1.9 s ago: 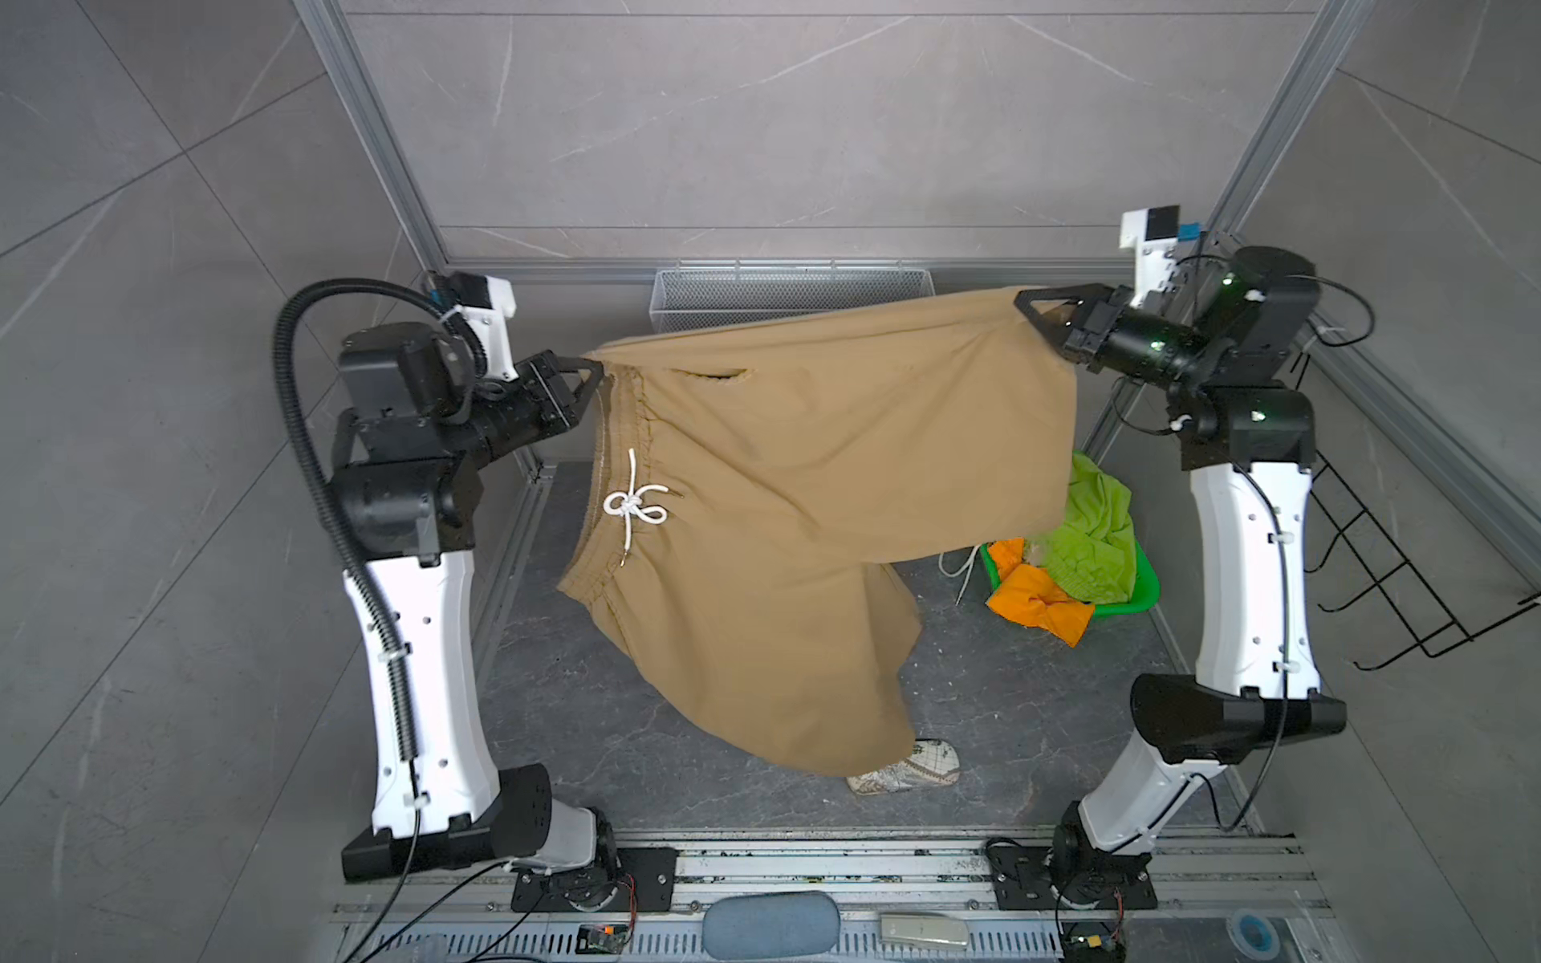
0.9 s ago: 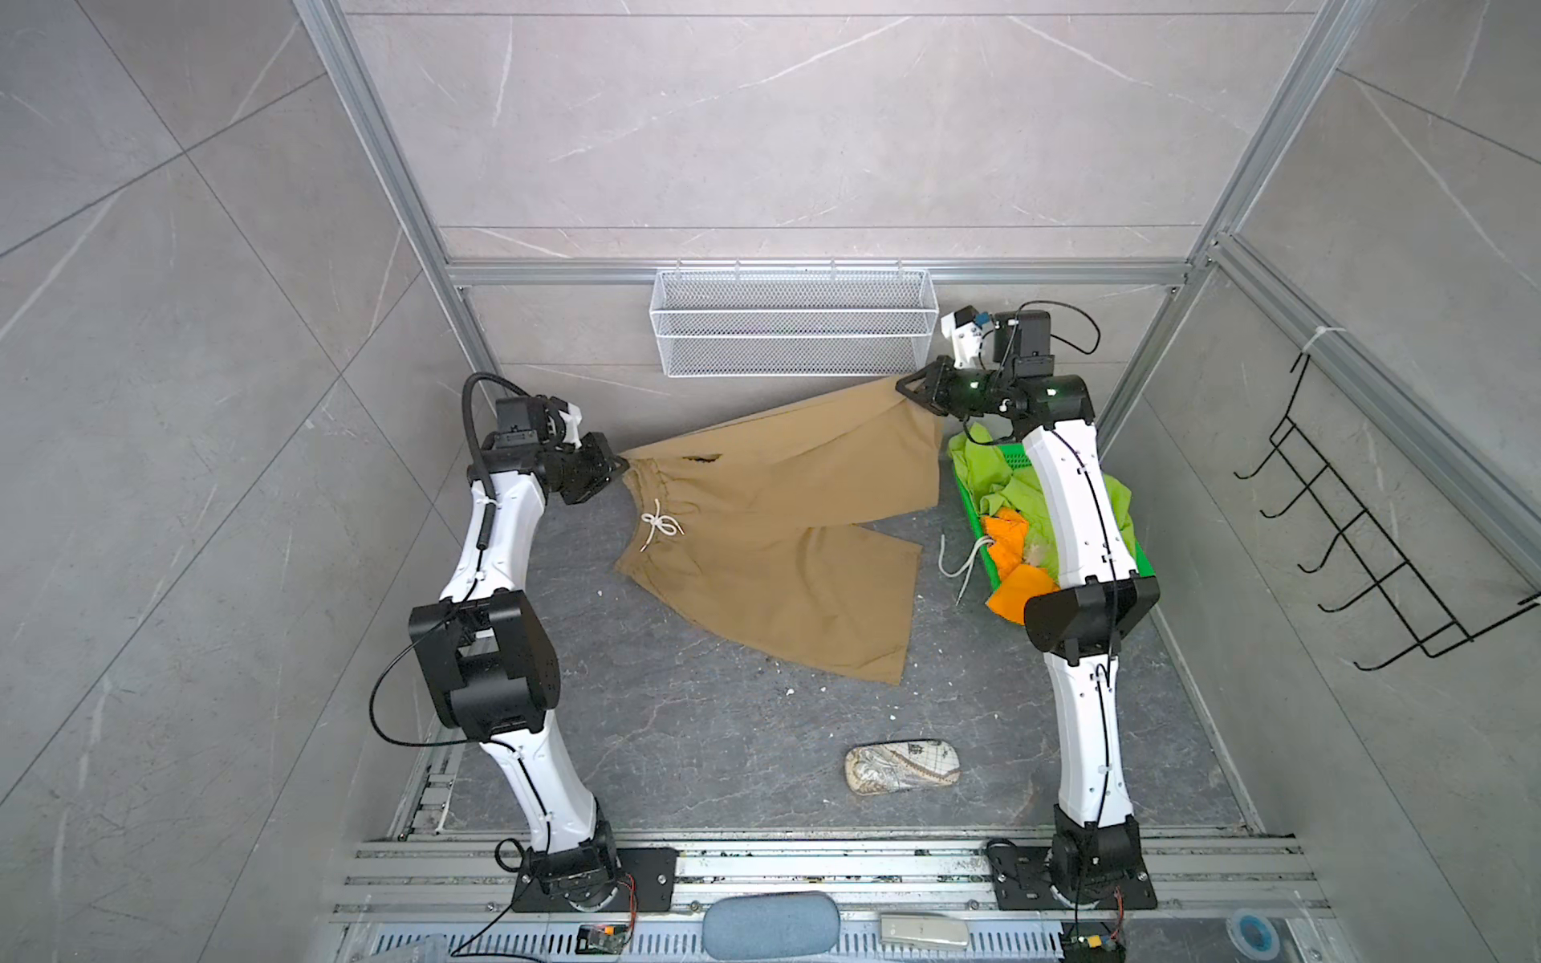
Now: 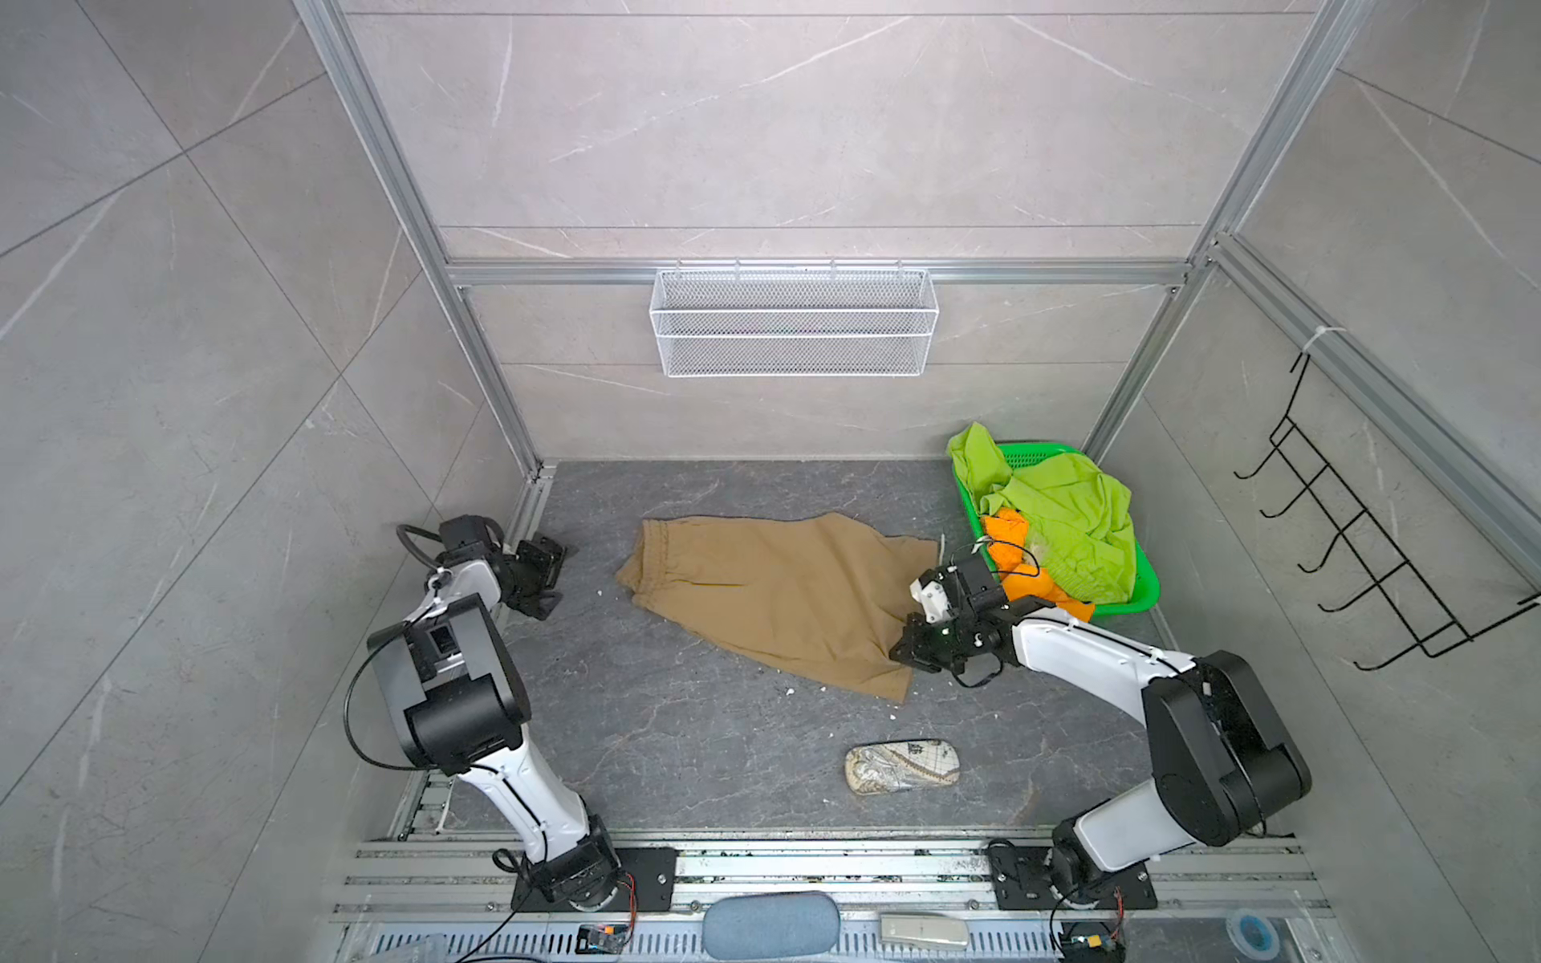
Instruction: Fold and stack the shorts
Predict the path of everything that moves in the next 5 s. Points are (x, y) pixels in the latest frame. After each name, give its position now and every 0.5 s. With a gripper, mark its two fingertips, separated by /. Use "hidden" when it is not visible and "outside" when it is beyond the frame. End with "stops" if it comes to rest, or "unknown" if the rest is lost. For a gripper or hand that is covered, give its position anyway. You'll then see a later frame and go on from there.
robot's left gripper: (564, 593)/(579, 549) (634, 613)/(642, 565) (647, 609)/(651, 584) (633, 522)/(633, 520) (629, 534)/(630, 532) (628, 587)/(628, 586) (634, 604)/(634, 603) (640, 593)/(640, 592) (641, 591)/(641, 589) stops
robot's right gripper: (890, 655)/(892, 656) (884, 637)/(886, 638) (883, 633)/(885, 634) (877, 570)/(879, 570) (857, 639)/(858, 639) (875, 663)/(877, 664) (885, 608)/(895, 611) (907, 619)/(928, 629) (913, 609)/(926, 616) (923, 596)/(944, 610) (930, 593)/(932, 594)

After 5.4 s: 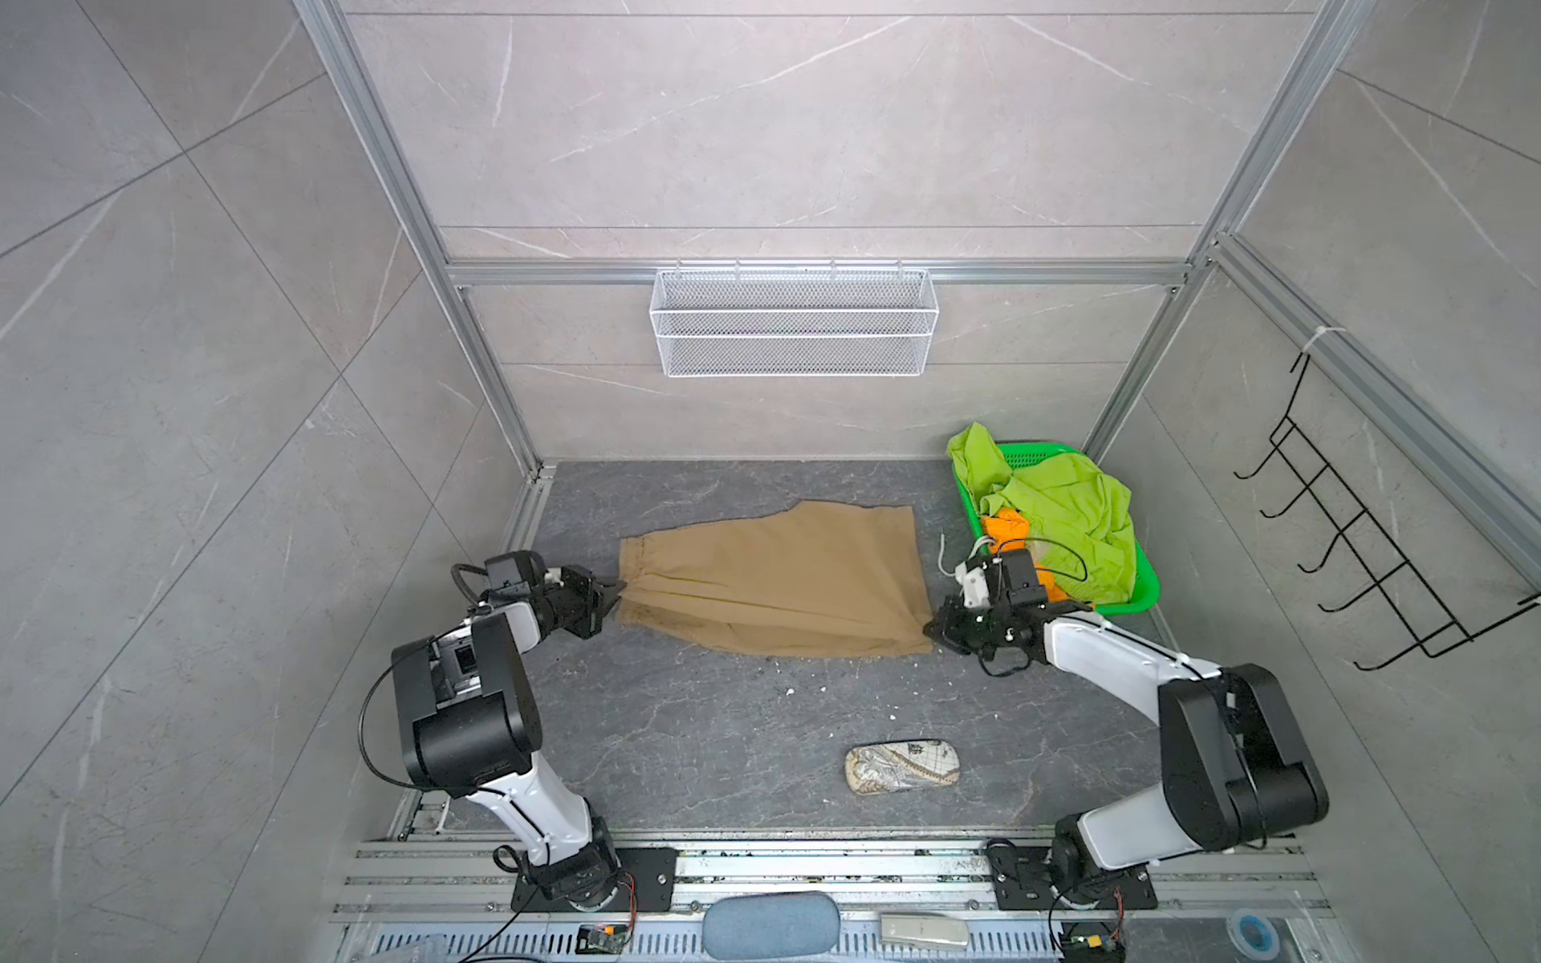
tan shorts: (787, 585) (787, 588) (787, 590) (789, 591) (795, 597) (795, 597) (795, 597) (793, 597) (782, 580) (769, 569) (758, 570)
robot's left gripper: (624, 588)/(624, 586) (624, 616)/(628, 592) (633, 563)/(659, 520) (661, 640)/(687, 594) (593, 574)/(634, 539) (629, 618)/(666, 595) (629, 627)/(654, 619) (641, 623)/(645, 622) (638, 572)/(642, 571) (630, 557)/(635, 556) (631, 557)/(635, 557)
robot's right gripper: (925, 631)/(927, 632) (917, 640)/(937, 650) (854, 591)/(897, 612) (883, 605)/(920, 633) (892, 595)/(933, 619) (889, 604)/(930, 627) (890, 609)/(931, 633) (889, 608)/(928, 632) (881, 583)/(919, 608) (834, 561)/(877, 581) (714, 604)/(756, 624)

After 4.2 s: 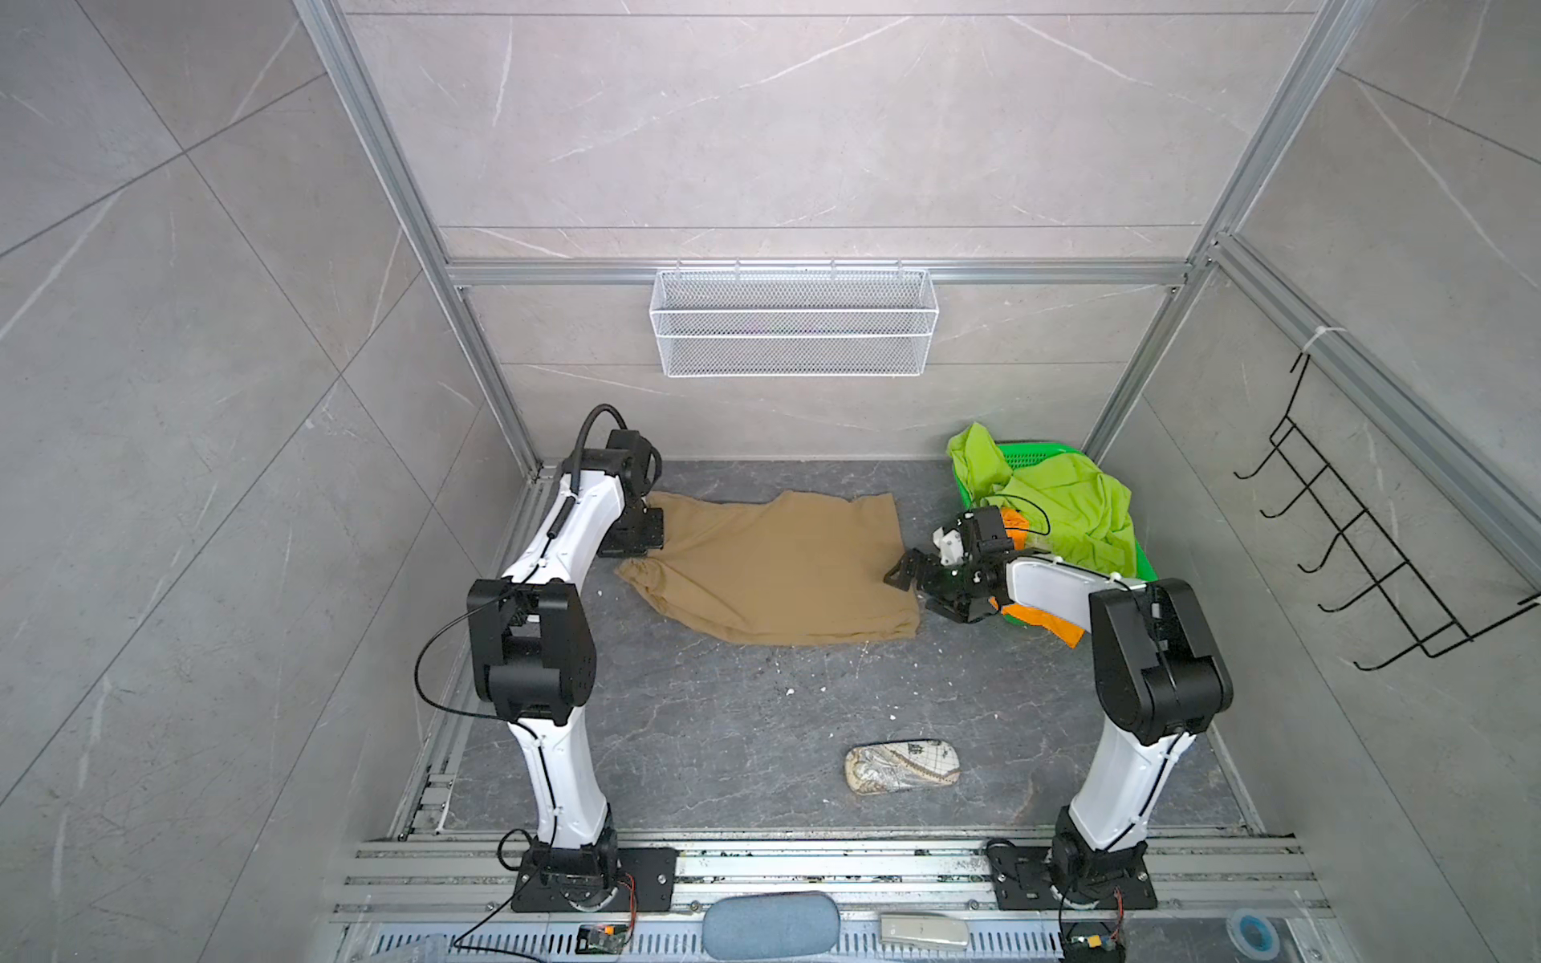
tan shorts: (775, 568) (764, 569) (753, 570) (739, 571) (742, 571) (745, 571) (739, 572) (727, 574) (720, 576) (734, 580) (748, 583)
robot's left gripper: (633, 556)/(637, 556) (631, 557)/(635, 556) (627, 557)/(632, 557) (623, 539)/(628, 539) (642, 533)/(646, 533) (641, 537)/(646, 537) (629, 537)/(633, 537) (610, 538)/(614, 539) (617, 524)/(621, 525) (695, 534)/(700, 535) (747, 562)/(770, 557)
robot's right gripper: (885, 579)/(925, 604) (757, 581)/(799, 600) (714, 604)/(754, 627) (729, 494)/(763, 526) (710, 483)/(737, 518) (711, 487)/(734, 524) (742, 500)/(780, 530) (823, 602)/(873, 614) (767, 646)/(818, 649) (762, 644)/(812, 650) (772, 650)/(821, 659)

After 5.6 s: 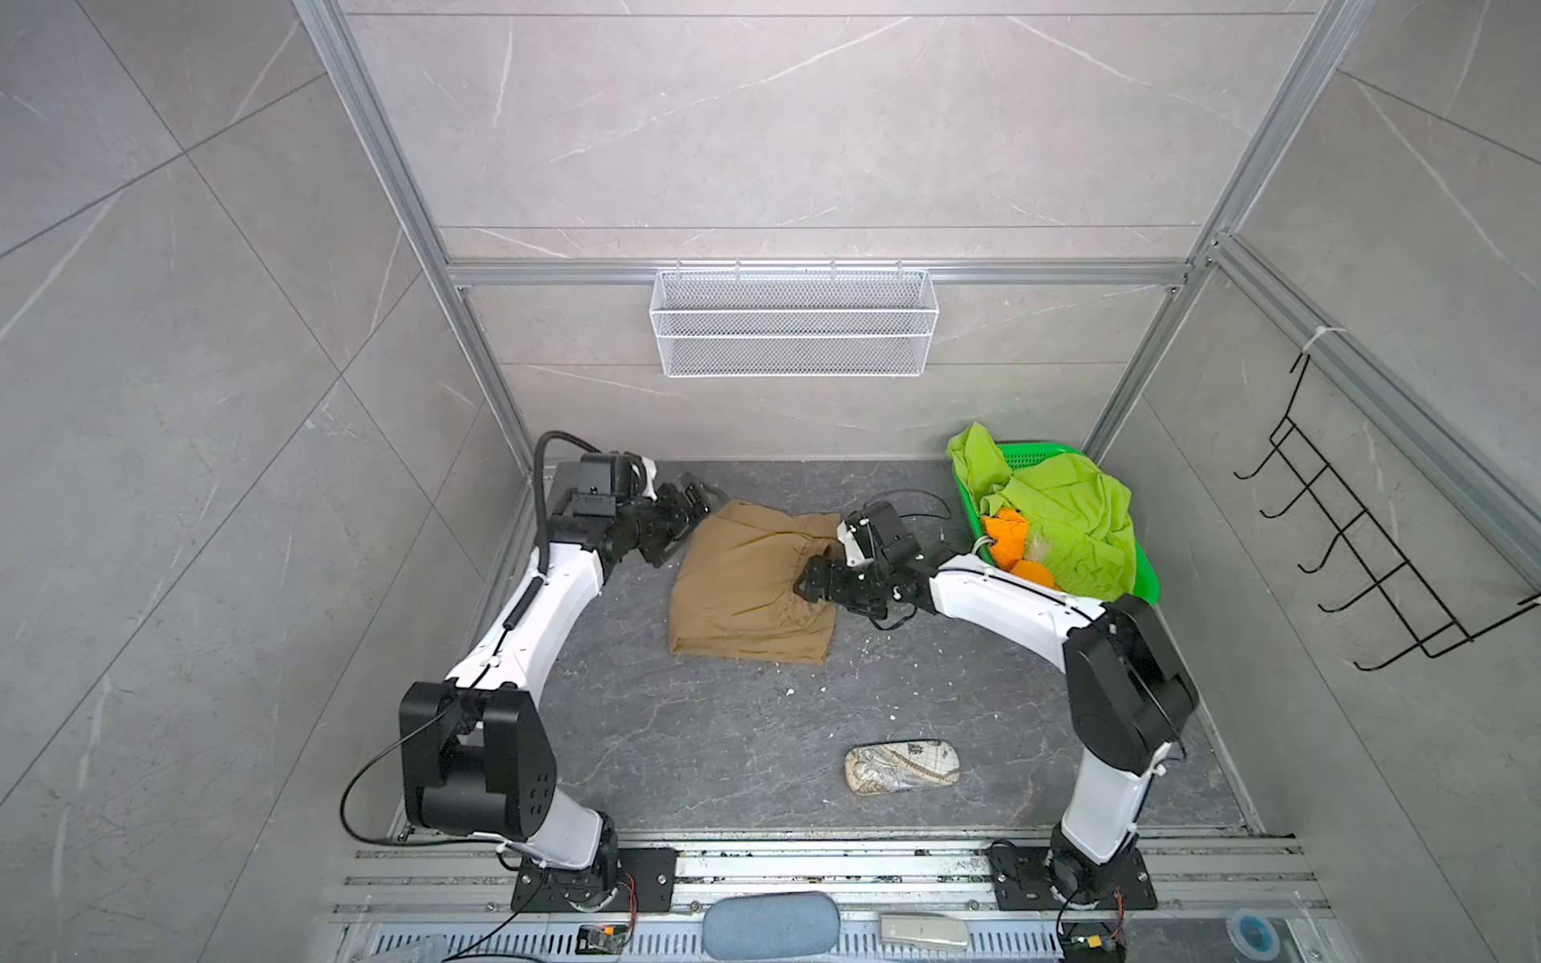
tan shorts: (756, 583) (761, 583) (780, 585) (780, 587) (781, 585) (783, 585) (786, 585) (789, 583) (751, 580) (684, 572) (619, 559)
robot's left gripper: (693, 537)/(728, 499) (710, 639)/(739, 597) (702, 591)/(738, 557) (735, 547)/(761, 510) (722, 541)/(740, 501) (700, 528)/(731, 495) (665, 583)/(719, 573) (706, 611)/(748, 598) (707, 601)/(708, 601) (606, 566)/(607, 566) (552, 551)/(553, 551)
robot's right gripper: (794, 589)/(843, 603) (787, 614)/(839, 621) (824, 602)/(879, 603) (784, 581)/(836, 588) (786, 593)/(832, 605) (806, 592)/(853, 604) (832, 613)/(883, 620) (869, 624)/(923, 635) (892, 616)/(947, 629) (905, 612)/(963, 622) (873, 592)/(934, 592)

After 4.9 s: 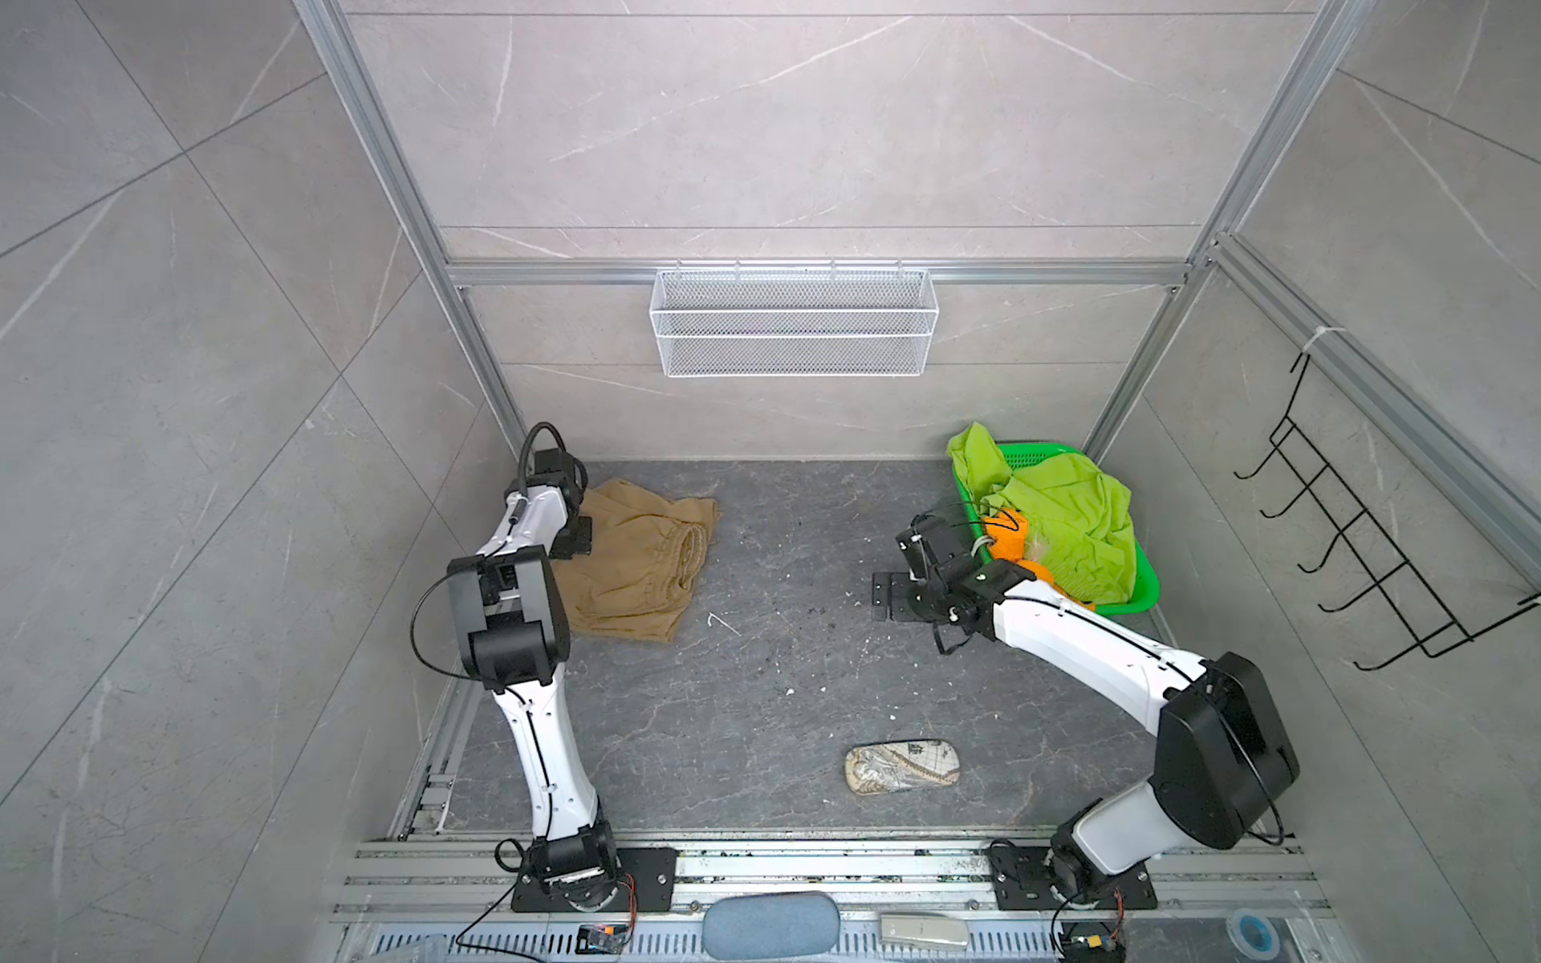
tan shorts: (626, 559) (592, 559) stops
lime green shorts: (1055, 510) (1055, 510) (1055, 510) (1055, 510) (1055, 510) (1055, 511) (1054, 514) (1052, 506) (1050, 498) (1091, 419) (884, 487)
robot's left gripper: (558, 554)/(559, 554) (524, 568)/(525, 568) (531, 560)/(532, 560) (510, 545)/(567, 532) (657, 462)/(718, 480) (739, 452)/(794, 478) (807, 449)/(855, 482) (853, 472)/(896, 511) (840, 482)/(888, 515) (786, 470)/(844, 489) (688, 497)/(743, 485)
robot's right gripper: (875, 596)/(935, 598) (884, 573)/(946, 572) (885, 577)/(948, 576) (904, 572)/(970, 574) (1000, 536)/(1069, 558) (1021, 531)/(1072, 567) (1016, 486)/(1055, 524) (1039, 507)/(1040, 509) (1077, 453)/(1080, 456) (1156, 327)/(1158, 330) (903, 381)/(906, 383)

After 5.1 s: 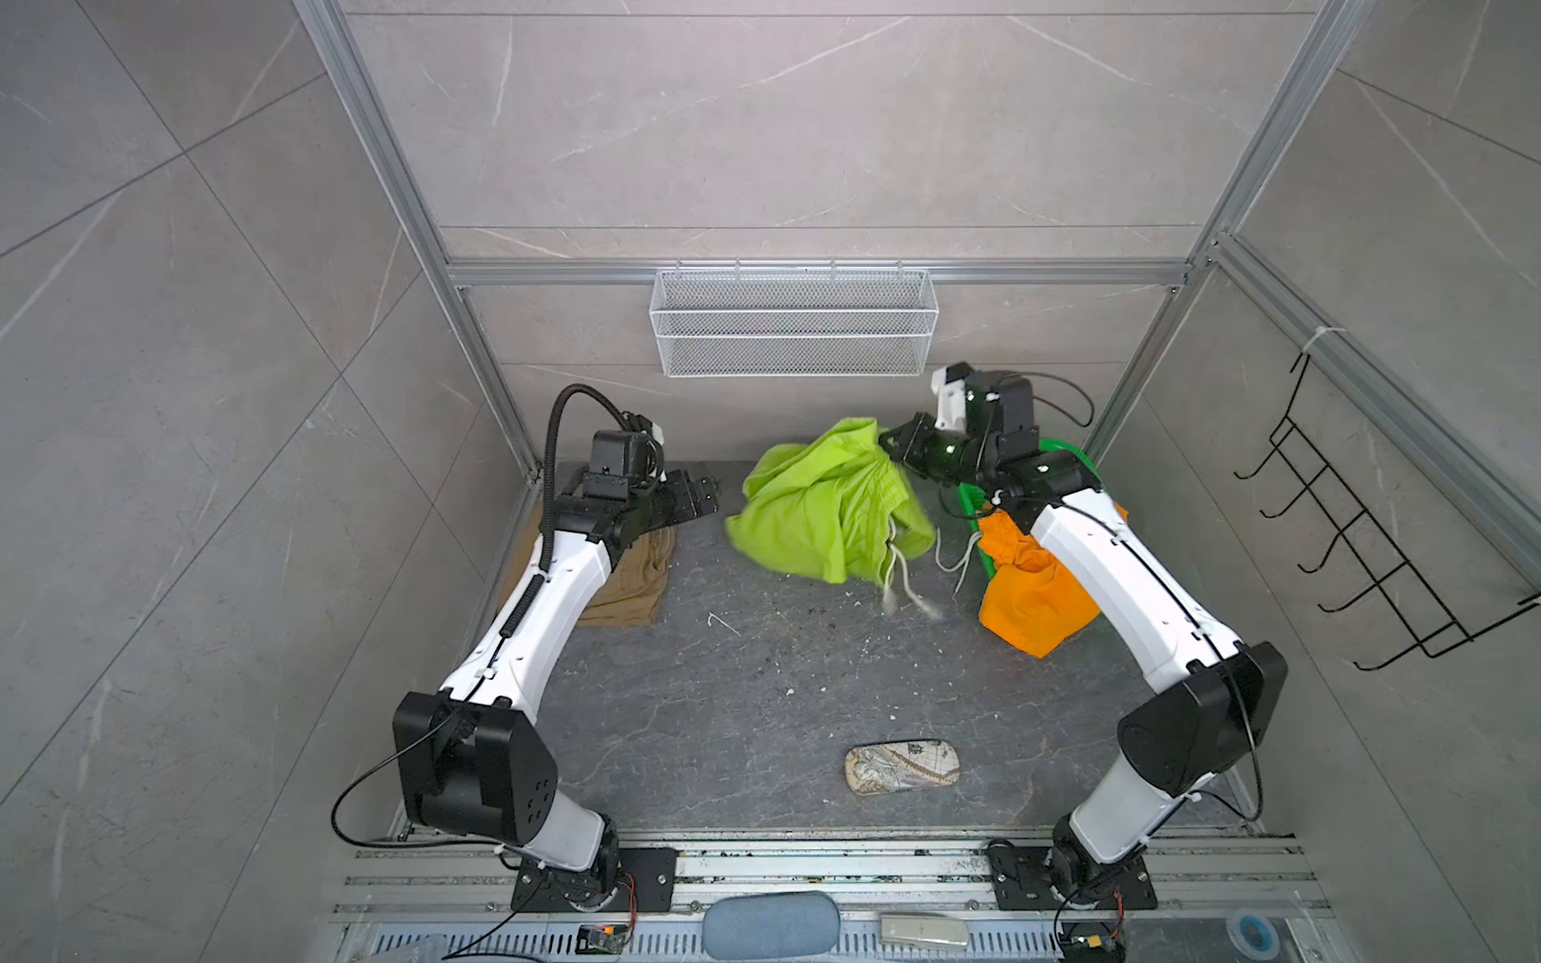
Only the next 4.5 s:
lime green shorts: (828, 506) (785, 563) (754, 604) (789, 561) (864, 467) (827, 560) (830, 559) (828, 559) (804, 573) (779, 589)
robot's left gripper: (670, 504)/(723, 486) (689, 554)/(737, 532) (710, 574)/(755, 550) (716, 579)/(762, 555) (707, 556)/(749, 528) (691, 573)/(729, 540) (717, 592)/(756, 561) (724, 593)/(762, 561) (710, 586)/(746, 552) (693, 598)/(728, 561)
robot's right gripper: (881, 437)/(883, 439) (866, 564)/(906, 580) (817, 627)/(841, 638) (848, 604)/(851, 605) (841, 467)/(845, 468) (810, 580)/(852, 582) (863, 584)/(903, 597) (840, 569)/(854, 576) (778, 571)/(781, 571) (738, 602)/(765, 604)

